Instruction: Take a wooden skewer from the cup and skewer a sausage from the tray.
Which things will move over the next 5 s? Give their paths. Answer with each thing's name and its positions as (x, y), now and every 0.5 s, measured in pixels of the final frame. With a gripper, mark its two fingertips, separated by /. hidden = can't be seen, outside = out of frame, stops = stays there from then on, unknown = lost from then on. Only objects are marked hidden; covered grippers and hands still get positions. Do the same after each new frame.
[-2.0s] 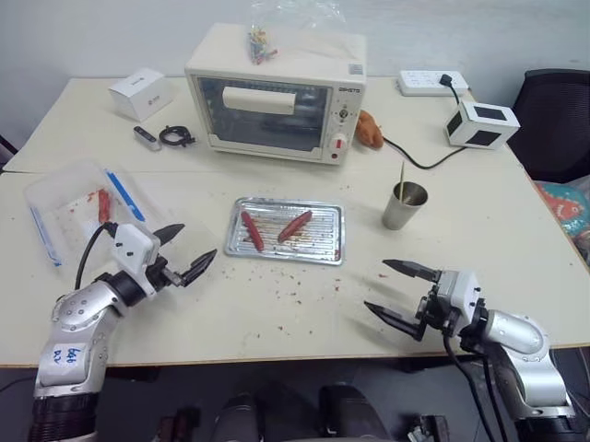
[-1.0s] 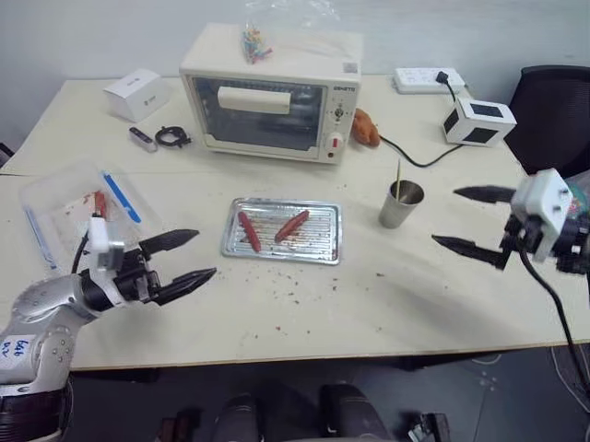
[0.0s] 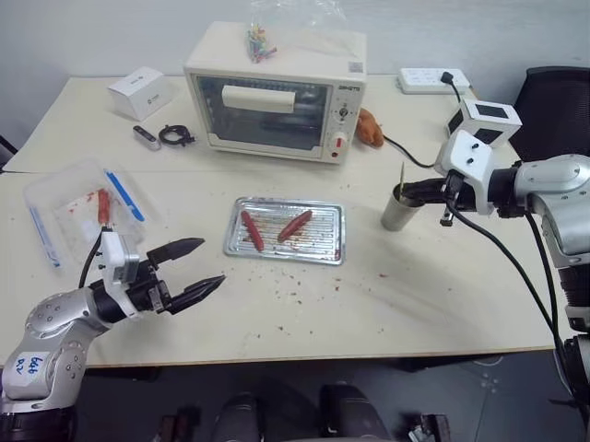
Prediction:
wooden skewer: (401, 192) (358, 189) (315, 187) (284, 190) (267, 203) (261, 214) (232, 227) (203, 240) (154, 250) (162, 245) (171, 239)
left gripper: (206, 240)/(226, 275) (231, 221)/(249, 257) (256, 202)/(271, 239) (270, 191)/(283, 221) (279, 201)/(284, 209) (276, 206)/(282, 225) (242, 221)/(248, 234) (208, 235)/(213, 242) (154, 250)/(159, 253) (165, 242)/(171, 245) (174, 238)/(179, 240)
right gripper: (398, 189)/(400, 194) (374, 170)/(374, 176) (349, 152)/(347, 157) (325, 151)/(322, 156) (308, 173)/(306, 178) (312, 187)/(310, 194) (336, 211)/(332, 230) (360, 235)/(355, 267) (387, 256)/(379, 295) (304, 204)/(298, 242) (288, 212)/(282, 244)

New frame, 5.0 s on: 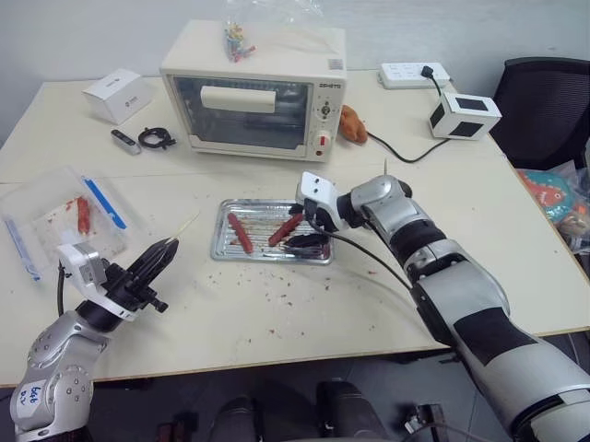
wooden skewer: (171, 239) (173, 238) (174, 236) (175, 235) (176, 234) (181, 235) (198, 246) (220, 263) (230, 258) (234, 259) (236, 258)
red sausage: (286, 228) (286, 232) (286, 236) (286, 241) (287, 241) (289, 240) (293, 232) (299, 238) (300, 241) stops
left gripper: (174, 238)/(179, 240) (175, 236)/(180, 239) (176, 235)/(181, 238) (177, 234)/(182, 237) (178, 234)/(182, 236) (183, 234)/(188, 237) (200, 244)/(204, 249) (228, 261)/(230, 267) (236, 254)/(238, 262) (238, 256)/(241, 263) (241, 255)/(243, 262)
right gripper: (288, 212)/(282, 244) (282, 219)/(279, 246) (276, 226)/(276, 248) (272, 236)/(272, 249) (273, 237)/(274, 248) (275, 236)/(276, 247) (279, 228)/(281, 239) (285, 235)/(288, 246) (286, 239)/(289, 250) stops

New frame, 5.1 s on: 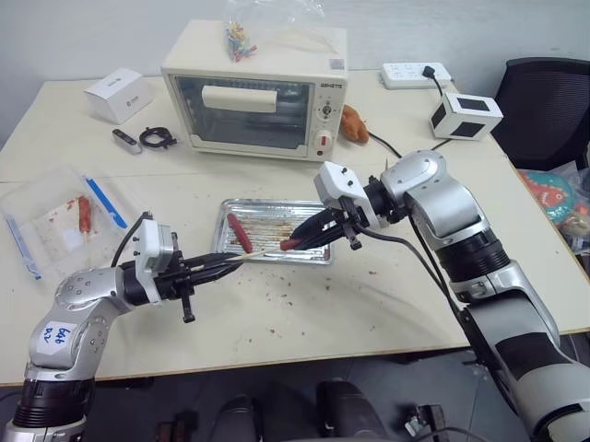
wooden skewer: (236, 258) (236, 257) (238, 255) (240, 255) (226, 261) (217, 260) (208, 259) (204, 259) (201, 258) (199, 258) (202, 265)
red sausage: (303, 240) (303, 241) (299, 244) (288, 256) (295, 253) (289, 248) (282, 243) (281, 240) (284, 238) (288, 237) (295, 237)
left gripper: (242, 255)/(243, 262) (241, 253)/(243, 260) (243, 252)/(245, 259) (244, 252)/(247, 259) (230, 258)/(233, 265) (220, 257)/(224, 264) (210, 257)/(214, 263) (206, 257)/(209, 262) (204, 256)/(207, 262) (202, 256)/(205, 262) (208, 262)/(211, 268)
right gripper: (289, 238)/(292, 250) (289, 238)/(292, 250) (287, 239)/(291, 252) (288, 242)/(291, 256) (295, 240)/(297, 254) (284, 234)/(286, 255) (273, 227)/(275, 257) (272, 227)/(273, 255) (275, 229)/(276, 250) (279, 231)/(279, 244) (286, 233)/(285, 244)

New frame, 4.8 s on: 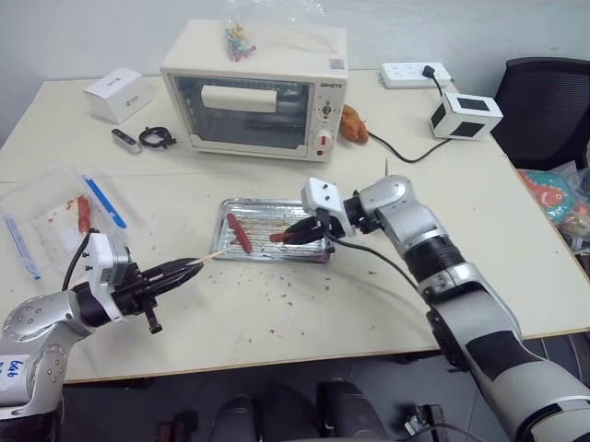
wooden skewer: (195, 262) (211, 266) (222, 262) (225, 261) (223, 263) (227, 260) (234, 259) (244, 257) (250, 254) (185, 237) (79, 198)
red sausage: (293, 236) (296, 238) (293, 243) (293, 244) (292, 245) (294, 244) (290, 245) (288, 247) (288, 245) (218, 216) (89, 173)
left gripper: (201, 259)/(204, 265) (218, 263)/(220, 270) (227, 258)/(229, 265) (230, 258)/(231, 264) (227, 261)/(230, 267) (231, 257)/(234, 264) (238, 256)/(241, 263) (247, 253)/(249, 261) (252, 250)/(255, 258) (184, 238)/(188, 241) (79, 201)/(84, 201)
right gripper: (284, 231)/(283, 243) (288, 235)/(287, 247) (285, 239)/(285, 252) (284, 240)/(284, 253) (284, 241)/(284, 254) (286, 240)/(286, 253) (282, 242)/(282, 254) (279, 243)/(279, 257) (276, 241)/(278, 259) (308, 212)/(315, 262) (355, 186)/(344, 243)

